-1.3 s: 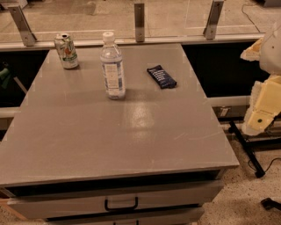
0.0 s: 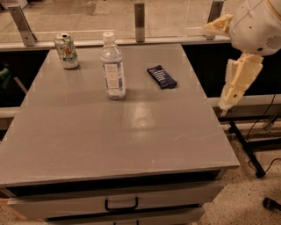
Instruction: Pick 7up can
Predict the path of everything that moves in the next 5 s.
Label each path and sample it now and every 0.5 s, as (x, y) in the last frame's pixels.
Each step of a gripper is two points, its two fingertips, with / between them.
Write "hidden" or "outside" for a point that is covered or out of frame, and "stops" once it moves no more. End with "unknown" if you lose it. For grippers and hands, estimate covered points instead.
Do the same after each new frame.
robot gripper: (224, 107)/(204, 30) (202, 101)/(180, 19) (192, 98)/(170, 15) (162, 80)/(149, 4) (144, 66)/(138, 0) (139, 62)/(137, 0) (132, 56)/(133, 0) (114, 49)/(118, 0) (94, 47)/(99, 0) (84, 50)/(90, 6) (78, 50)/(85, 11)

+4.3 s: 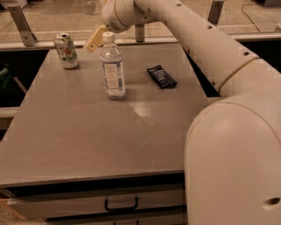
green and white 7up can: (66, 51) (66, 51) (66, 51) (66, 51) (66, 51) (66, 51) (66, 51) (66, 51) (68, 50) (72, 45) (85, 27)
robot gripper: (86, 50)/(92, 4) (80, 50)/(87, 9) (77, 51)/(84, 13) (75, 53)/(83, 18) (72, 55)/(79, 22) (68, 58)/(75, 26) (64, 61)/(70, 30) (60, 62)/(65, 35) (61, 58)/(65, 40) (67, 51)/(70, 40) (80, 34)/(83, 22)

